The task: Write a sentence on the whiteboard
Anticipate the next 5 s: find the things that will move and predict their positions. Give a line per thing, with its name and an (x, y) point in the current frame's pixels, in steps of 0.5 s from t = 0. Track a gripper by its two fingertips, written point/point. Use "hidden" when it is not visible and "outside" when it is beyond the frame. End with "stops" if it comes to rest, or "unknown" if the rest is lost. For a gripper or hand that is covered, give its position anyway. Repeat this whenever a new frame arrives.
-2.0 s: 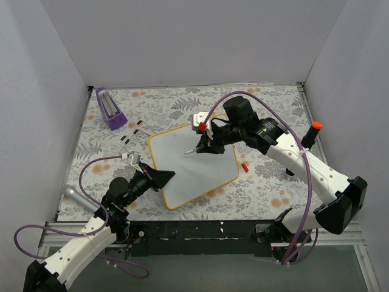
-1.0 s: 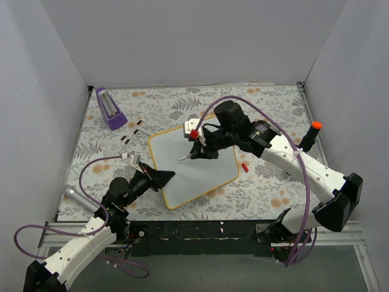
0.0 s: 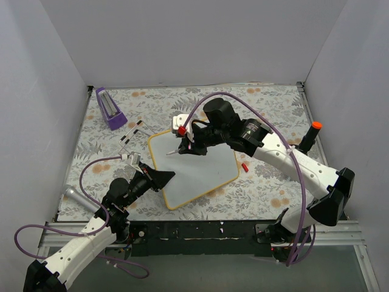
white marker with red tip: (182, 150) (181, 149) (180, 148) (177, 145) (176, 145) (174, 145) (174, 142) (177, 141) (177, 141) (176, 143) (178, 147)
robot's right gripper: (178, 151)/(178, 149) (176, 143)/(177, 141) (177, 149)/(178, 147) (173, 145)/(174, 144) stops

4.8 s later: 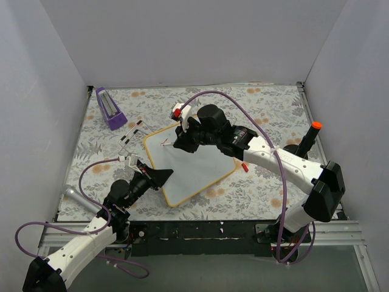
white marker with red tip: (176, 144) (182, 154) (179, 148) (178, 147) (180, 145) (184, 144) (190, 144) (194, 145) stops
robot's right gripper: (174, 144)/(175, 142) (178, 153)/(179, 152) (176, 148)/(176, 147) (175, 148)/(176, 147) (177, 146)/(178, 144) (179, 145)/(180, 144) (190, 144)/(190, 142) stops

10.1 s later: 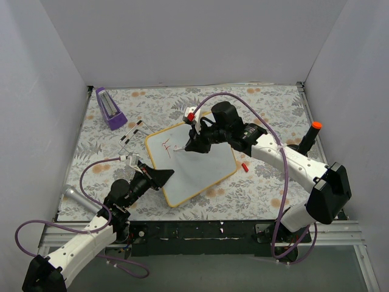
white marker with red tip: (188, 147) (189, 149) (191, 146) (191, 144) (191, 144) (194, 145) (194, 138) (194, 137) (194, 138) stops
robot's right gripper: (185, 148)/(185, 146) (186, 150)/(186, 148) (188, 148)/(189, 146) (187, 143)/(188, 142) (188, 144)/(189, 143) (191, 146)/(191, 145) (192, 138)/(193, 137) (191, 137)/(192, 135) (191, 138)/(192, 136) (191, 140)/(192, 139) (192, 142)/(193, 140)

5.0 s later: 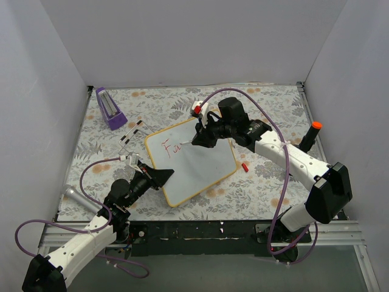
white marker with red tip: (194, 141) (194, 141) (196, 144) (197, 145) (197, 132) (199, 136) (200, 132) (202, 129) (205, 128) (207, 126) (210, 128)
robot's right gripper: (192, 141)/(193, 140) (193, 141)/(193, 139) (193, 144)/(194, 143) (195, 145)/(195, 144) (195, 132)/(195, 131) (195, 136)/(196, 135) (200, 142)/(201, 141) (198, 131)/(199, 129) (201, 138)/(201, 137) (204, 136)/(204, 135) (207, 129)/(208, 128)

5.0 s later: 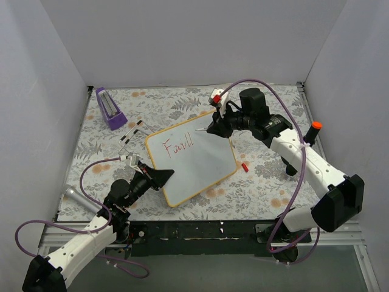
white marker with red tip: (210, 128) (214, 131) (216, 132) (216, 132) (216, 133) (216, 133) (218, 131) (220, 128) (219, 128) (217, 126) (214, 125)
robot's right gripper: (207, 129)/(208, 128) (211, 131)/(212, 130) (213, 132)/(214, 131) (213, 133)/(214, 131) (214, 133)/(214, 132) (214, 133)/(214, 132) (214, 133)/(214, 132) (216, 130)/(217, 129) (216, 128)/(216, 127) (214, 126)/(215, 125) (212, 125)/(213, 124)

